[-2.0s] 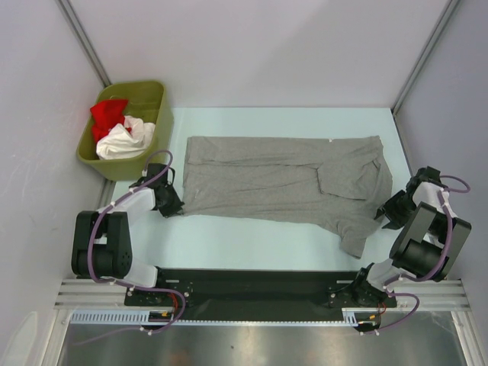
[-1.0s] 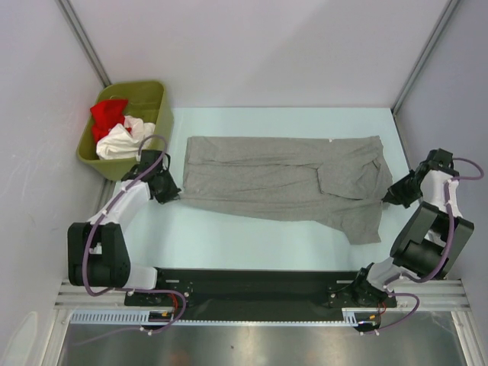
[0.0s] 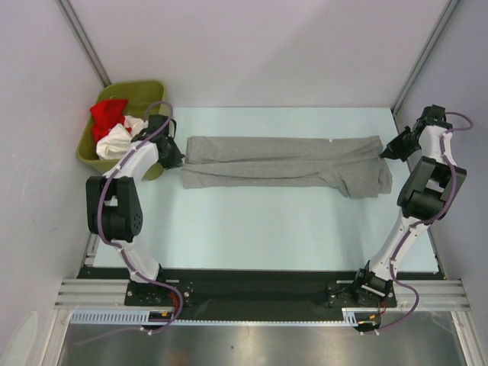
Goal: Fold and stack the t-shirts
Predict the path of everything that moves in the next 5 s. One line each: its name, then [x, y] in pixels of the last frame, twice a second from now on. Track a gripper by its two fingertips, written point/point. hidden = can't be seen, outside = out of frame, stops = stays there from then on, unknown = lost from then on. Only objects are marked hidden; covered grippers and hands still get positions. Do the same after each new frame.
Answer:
robot's left gripper: [180, 165]/[180, 165] [184, 161]/[184, 161] [182, 154]/[191, 151] [212, 161]/[217, 160] [220, 171]/[224, 170] [254, 179]/[259, 177] [291, 190]/[295, 189] [326, 196]/[331, 195] [320, 191]/[325, 190] [302, 185]/[307, 184] [305, 186]/[311, 185]
robot's right gripper: [382, 157]/[382, 157] [377, 157]/[377, 157] [377, 146]/[385, 155] [317, 151]/[327, 157] [314, 171]/[317, 172] [352, 173]/[366, 186] [379, 185]/[385, 195] [378, 183]/[383, 190] [376, 189]/[378, 191] [376, 175]/[376, 175] [378, 178]/[379, 180]

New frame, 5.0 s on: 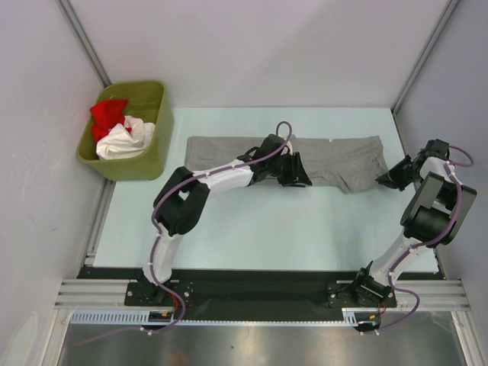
robot's left gripper: [306, 186]/[312, 185] [332, 196]/[339, 194] [338, 191]/[345, 187] [346, 194]/[351, 190] [347, 193]/[347, 193] [346, 192]/[346, 192] [345, 192]/[345, 192] [347, 185]/[347, 185] [340, 166]/[340, 166] [335, 146]/[335, 146] [332, 151]/[332, 151]
robot's right gripper: [377, 180]/[378, 182] [372, 187]/[378, 196] [374, 183]/[382, 194] [375, 183]/[383, 194] [377, 187]/[380, 192] [375, 188]/[378, 192] [375, 189]/[376, 190] [376, 183]/[376, 183] [374, 161]/[374, 161] [368, 149]/[368, 149] [367, 139]/[367, 139]

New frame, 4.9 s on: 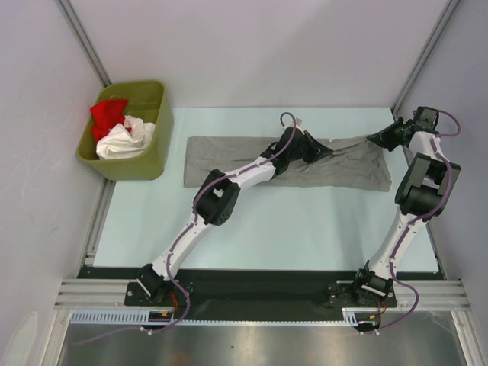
robot's left gripper: [332, 151]/[332, 151] [329, 162]/[329, 162] [338, 177]/[339, 176] [300, 166]/[306, 164] [248, 180]/[253, 179] [234, 180]/[239, 179] [228, 183]/[233, 182] [210, 192]/[219, 189] [192, 198]/[203, 192] [190, 194]/[203, 182] [190, 191]/[200, 179]
robot's right gripper: [369, 139]/[369, 139] [365, 149]/[365, 149] [374, 157]/[374, 157] [378, 159]/[389, 175] [342, 157]/[342, 158] [312, 159]/[312, 159] [346, 146]/[346, 146] [352, 153]/[352, 156] [364, 141]/[373, 162] [359, 174]/[365, 196] [362, 174]/[365, 191]

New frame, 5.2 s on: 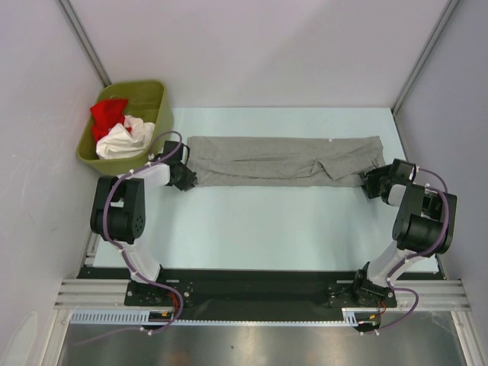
gray t-shirt: [288, 162] [285, 163] [282, 165] [282, 178] [288, 190] [293, 195] [298, 198] stops
robot's left gripper: [193, 185]/[195, 183] [193, 186]/[193, 186] [219, 214]/[219, 214] [249, 249]/[249, 249] [290, 274]/[290, 274] [310, 282]/[310, 282] [304, 268]/[312, 276] [265, 209]/[276, 213] [249, 210]/[262, 211] [264, 183]/[274, 182] [272, 183]/[272, 183]
robot's right gripper: [361, 174]/[363, 185] [364, 171]/[364, 173] [359, 152]/[359, 152] [345, 138]/[346, 139] [331, 133]/[332, 134] [319, 127]/[319, 127] [324, 120]/[329, 127] [332, 125]/[342, 136] [334, 152]/[348, 164] [330, 152]/[343, 163] [328, 156]/[340, 167]

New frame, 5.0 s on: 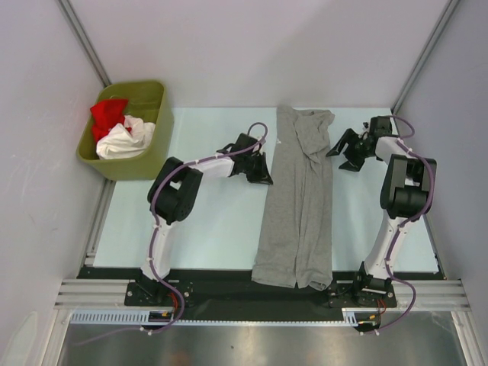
gray t-shirt: [298, 198] [293, 198] [288, 197] [285, 197] stops
robot's left gripper: [272, 183]/[272, 183] [256, 181]/[256, 181] [249, 184]/[249, 184] [245, 186]/[245, 186] [245, 185]/[248, 184] [235, 210]/[244, 209] [242, 257]/[251, 259] [249, 257]/[259, 258] [256, 259]/[266, 259] [260, 264]/[260, 264] [256, 263]/[256, 263]
robot's right gripper: [328, 156]/[340, 167] [323, 152]/[334, 163] [316, 130]/[324, 140] [302, 126]/[303, 127] [297, 118]/[301, 123] [333, 128]/[349, 142] [321, 212]/[340, 227] [319, 246]/[331, 257] [317, 252]/[330, 263] [319, 259]/[320, 260] [316, 258]/[316, 258]

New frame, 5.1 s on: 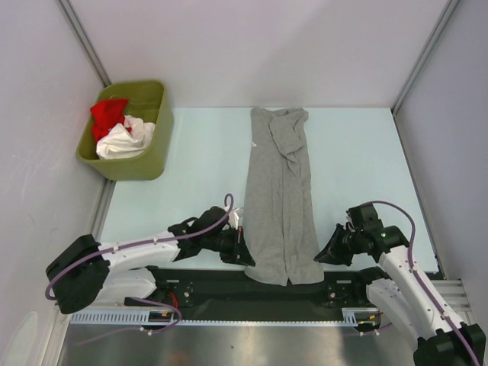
gray t-shirt: [281, 197] [278, 204] [278, 190] [278, 176] [278, 167] stops
robot's left gripper: [255, 264]/[255, 264] [244, 276]/[244, 276] [252, 248]/[252, 248] [261, 193]/[261, 193] [253, 170]/[253, 170] [257, 169]/[257, 169] [241, 162]/[249, 158] [255, 197]/[262, 195] [261, 188]/[268, 186] [260, 159]/[266, 155] [252, 153]/[259, 149]
robot's right gripper: [316, 260]/[316, 260] [314, 273]/[314, 273] [310, 247]/[310, 247] [309, 195]/[309, 195] [306, 172]/[306, 172] [306, 167]/[306, 167] [316, 155]/[324, 162] [284, 183]/[296, 186] [286, 186]/[297, 188] [288, 147]/[298, 149] [299, 154]/[309, 157]

